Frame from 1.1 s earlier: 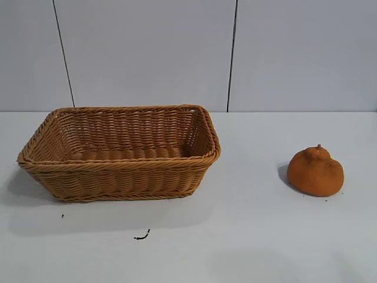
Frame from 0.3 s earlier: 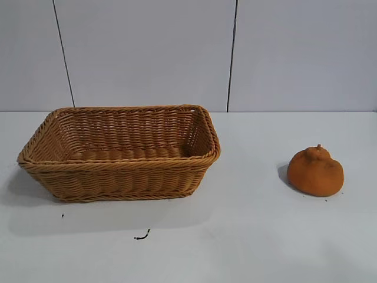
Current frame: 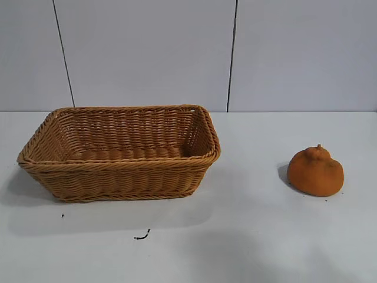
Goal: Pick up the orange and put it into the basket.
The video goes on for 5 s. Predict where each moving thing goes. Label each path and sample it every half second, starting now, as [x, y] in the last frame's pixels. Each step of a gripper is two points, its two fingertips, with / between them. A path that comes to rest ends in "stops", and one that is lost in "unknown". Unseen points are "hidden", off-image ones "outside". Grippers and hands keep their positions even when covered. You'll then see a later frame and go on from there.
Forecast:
orange: [315, 171] [315, 171] [315, 171] [313, 131] [311, 92] [289, 62] [186, 70] [139, 133] [130, 158] stops
black robot gripper: outside [341, 67]/[376, 71] [298, 136]/[355, 140] [302, 110]/[344, 110] [305, 85]/[332, 81] [288, 67]/[302, 59] [186, 77]/[199, 68] [137, 139]/[150, 131] [115, 124]/[164, 114] [201, 84]/[253, 80] [275, 81]/[329, 81]

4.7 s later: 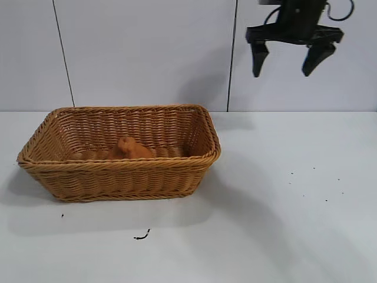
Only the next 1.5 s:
black robot gripper: [256, 77]/[306, 76] [290, 83]/[346, 85] outside outside

